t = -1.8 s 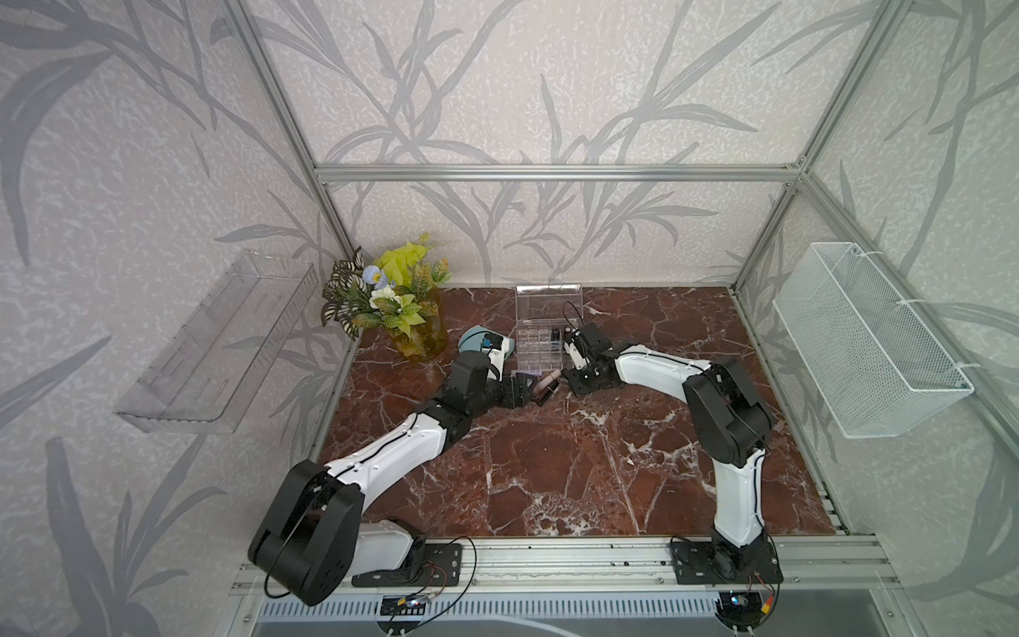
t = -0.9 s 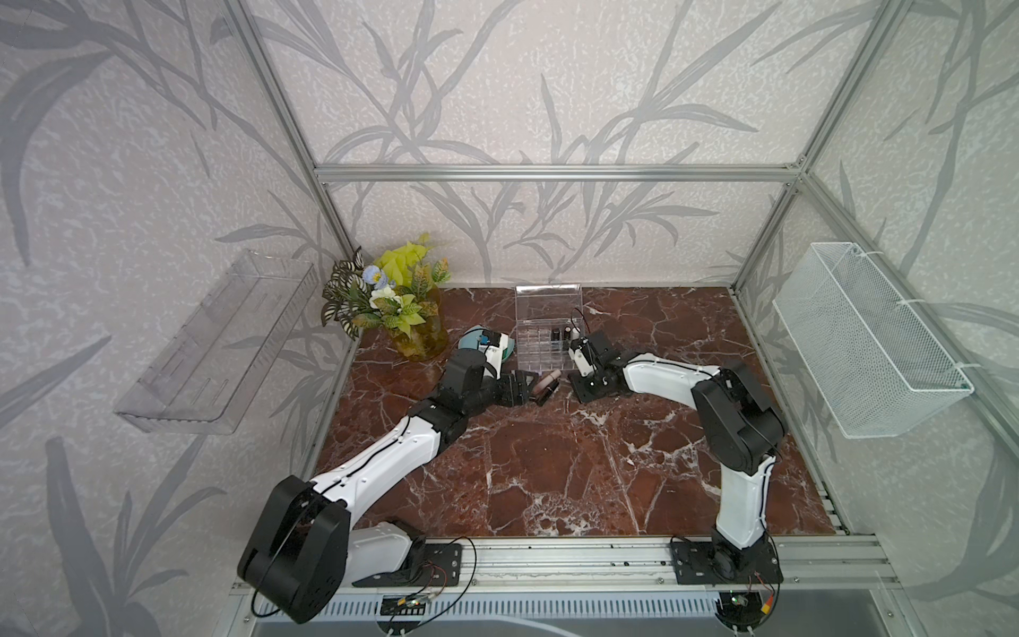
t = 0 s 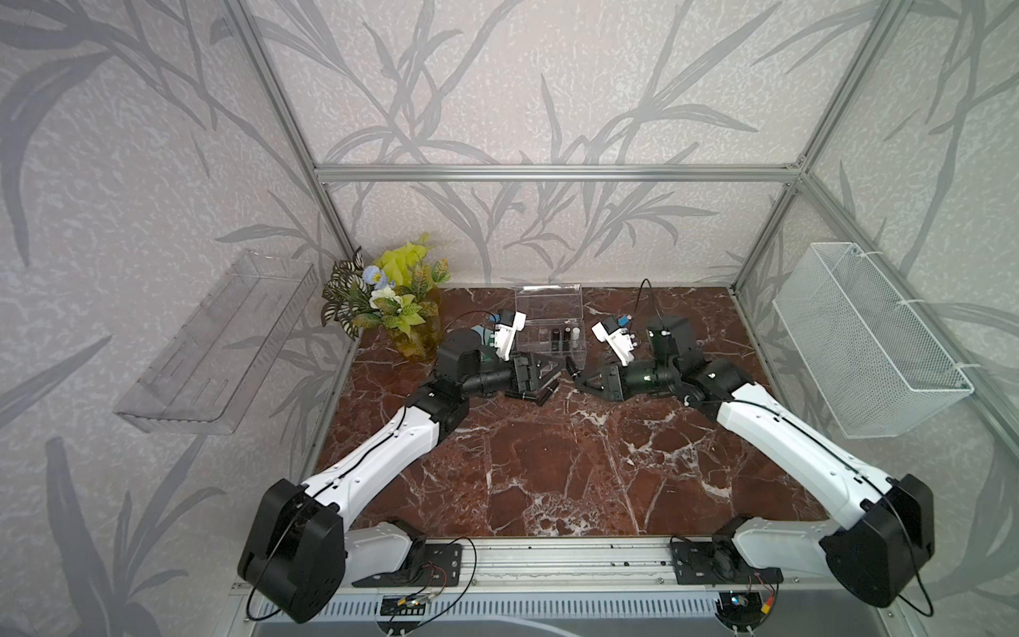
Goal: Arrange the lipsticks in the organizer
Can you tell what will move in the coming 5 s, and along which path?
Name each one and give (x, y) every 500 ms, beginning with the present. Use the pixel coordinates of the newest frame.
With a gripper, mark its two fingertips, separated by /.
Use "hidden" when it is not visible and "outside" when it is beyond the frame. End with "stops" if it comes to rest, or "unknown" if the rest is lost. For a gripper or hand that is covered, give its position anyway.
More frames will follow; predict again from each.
robot's left gripper: (549, 361)/(564, 364) (558, 356)/(565, 359) (560, 360)/(569, 363) (565, 364)/(571, 366) (566, 364)/(569, 365) (563, 363)/(567, 364) (555, 341)/(561, 342) (550, 328)/(557, 331) (545, 325)/(551, 327) (547, 314)/(554, 316) (546, 312)/(552, 314)
robot's right gripper: (576, 385)/(580, 384) (571, 386)/(574, 385) (572, 386)/(575, 386) (573, 387)/(575, 386) (574, 388)/(576, 386) (574, 390)/(583, 386) (587, 385)/(598, 381) (593, 383)/(604, 380) (598, 383)/(609, 381) (604, 385)/(615, 385) (606, 385)/(616, 385)

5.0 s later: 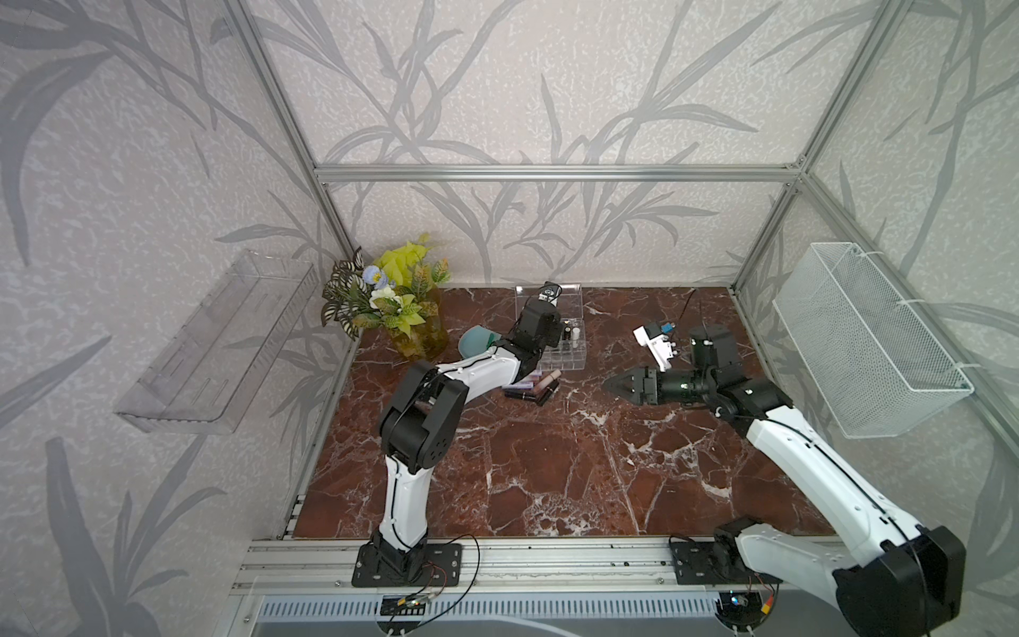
robot's left gripper: (546, 312)/(552, 314) (546, 320)/(553, 322) (546, 321)/(553, 323) (545, 321)/(552, 323) (542, 320)/(548, 322) (541, 320)/(547, 322) (538, 321)/(553, 326) (535, 307)/(555, 314) (530, 365)/(547, 371) (540, 387)/(556, 394) (540, 389)/(555, 395)

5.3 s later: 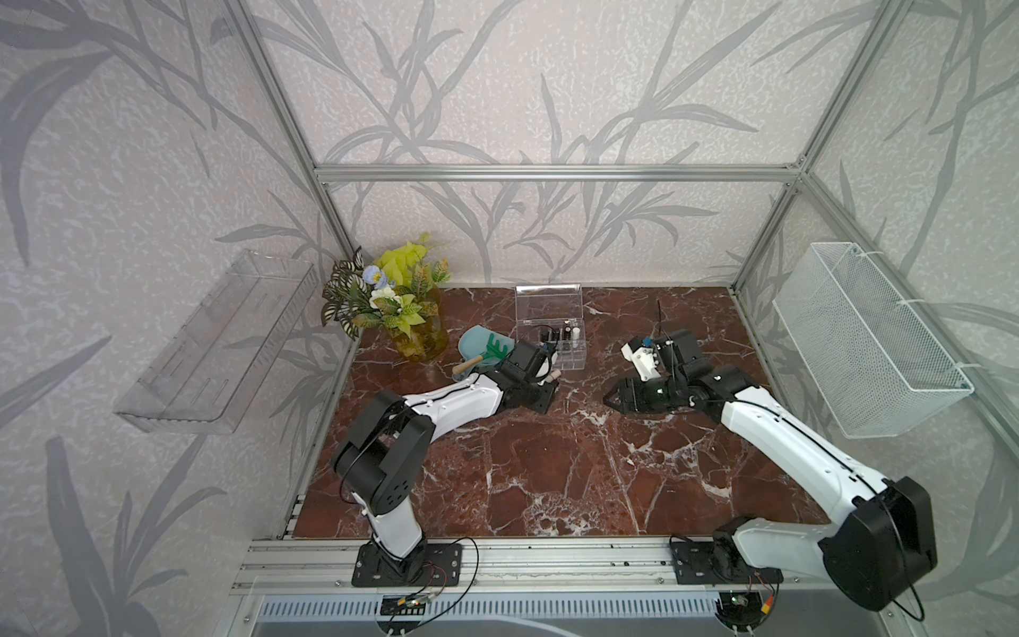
black lipstick: hidden hidden hidden hidden hidden (567, 378) (581, 381) (588, 381) stops
robot's left gripper: (541, 392)/(555, 399) (541, 400)/(554, 406) (545, 396)/(558, 402) (545, 398)/(557, 403) (551, 398)/(556, 401) (562, 381)/(567, 383) (577, 389)/(581, 392) (585, 387)/(589, 391) (584, 387)/(588, 390) (584, 386)/(588, 389) (568, 370)/(592, 387)
robot's right gripper: (604, 402)/(620, 402) (603, 401)/(619, 401) (603, 400)/(619, 400) (603, 400)/(619, 400) (603, 400)/(619, 400) (605, 395)/(620, 397) (595, 372)/(607, 375) (591, 366)/(602, 370) (590, 367)/(597, 370) stops

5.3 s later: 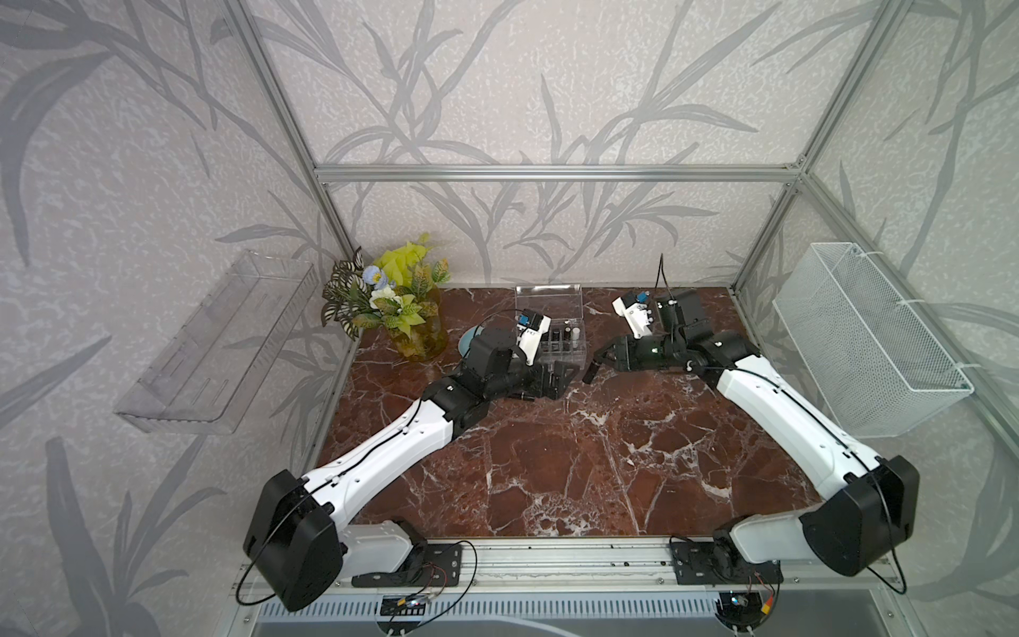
black lipstick: (592, 369) (598, 340) (587, 332) (580, 335) (577, 340) (575, 341) stops
robot's left gripper: (544, 352)/(577, 367) (526, 357)/(560, 369) (515, 357)/(550, 367) (512, 356)/(547, 365) (509, 355)/(544, 364) (509, 355)/(544, 363) (509, 355)/(543, 363) (508, 356)/(542, 365) (508, 359)/(541, 368) (506, 370)/(538, 378) (505, 392)/(535, 398)
robot's right gripper: (595, 356)/(601, 356) (597, 329)/(603, 328) (583, 320)/(590, 319) (576, 327)/(582, 325) (576, 332)/(582, 330) (575, 327)/(581, 325) (573, 330)/(580, 328) (571, 330)/(578, 328) (568, 336)/(583, 331) (584, 326)/(601, 321) (599, 360)/(616, 356)

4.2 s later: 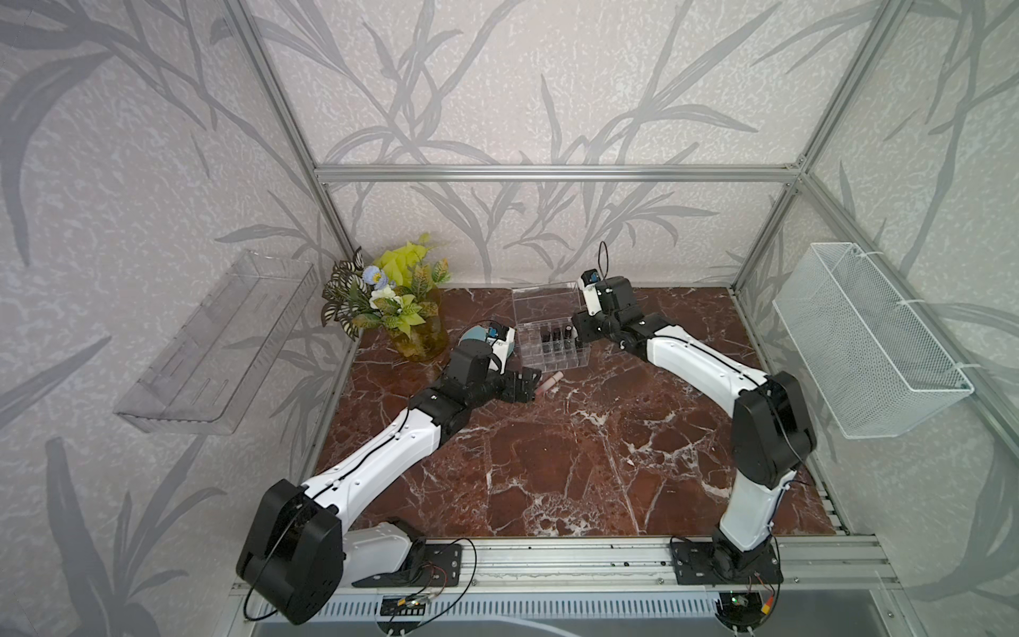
robot's left gripper: (507, 364)/(539, 372) (506, 383)/(536, 390) (502, 393)/(533, 399) (503, 390)/(532, 396) (507, 387)/(534, 396) (494, 366)/(521, 368) (453, 378)/(478, 372) stops
robot's right gripper: (572, 321)/(589, 315) (591, 340)/(609, 336) (602, 378)/(619, 374) (604, 390)/(622, 386) (606, 392)/(623, 388) (570, 400)/(589, 391) (532, 397)/(548, 386) (517, 398)/(533, 386) (519, 407)/(534, 397) stops

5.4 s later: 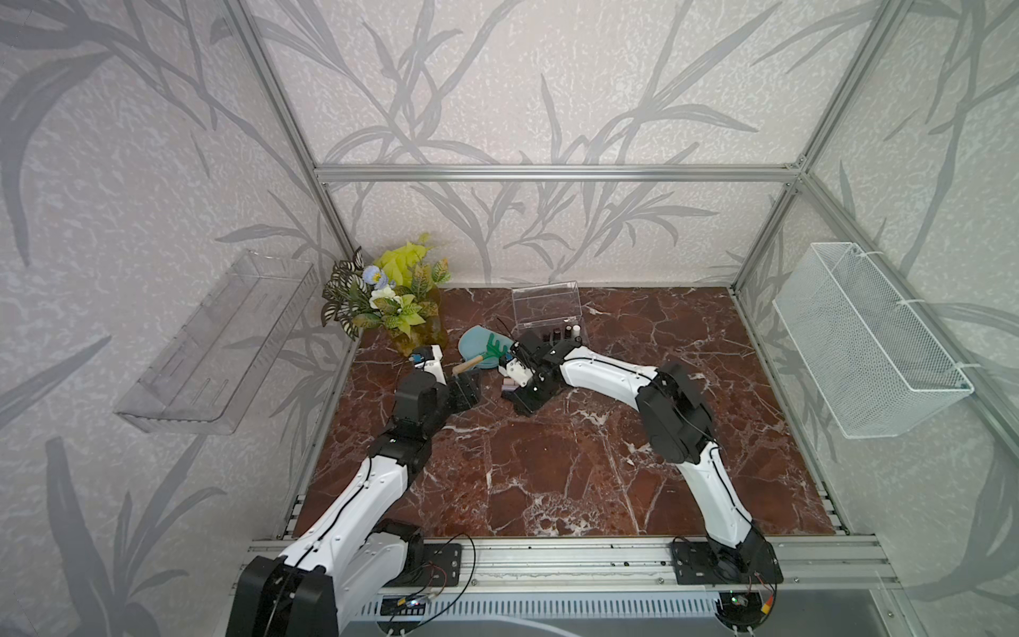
black lipstick: (516, 397) (514, 395) (528, 386) (541, 380) (551, 382) (544, 381) (537, 380) (537, 374) (537, 369) hidden hidden
robot's left gripper: (457, 378)/(480, 372) (457, 377)/(479, 371) (467, 366)/(491, 362) (497, 365)/(519, 366) (507, 371)/(523, 372) (522, 377)/(530, 378) (533, 375)/(538, 377) (537, 374)/(540, 374) (531, 357)/(535, 357) (535, 319)/(541, 321) (532, 319)/(538, 322)
robot's right gripper: (517, 412)/(529, 402) (521, 411)/(525, 406) (528, 411)/(533, 406) (552, 394)/(557, 390) (559, 400)/(564, 397) (552, 401)/(557, 398) (545, 401)/(549, 397) (545, 402)/(549, 399) (547, 401)/(561, 391) (563, 399)/(578, 390) (581, 399)/(597, 391)

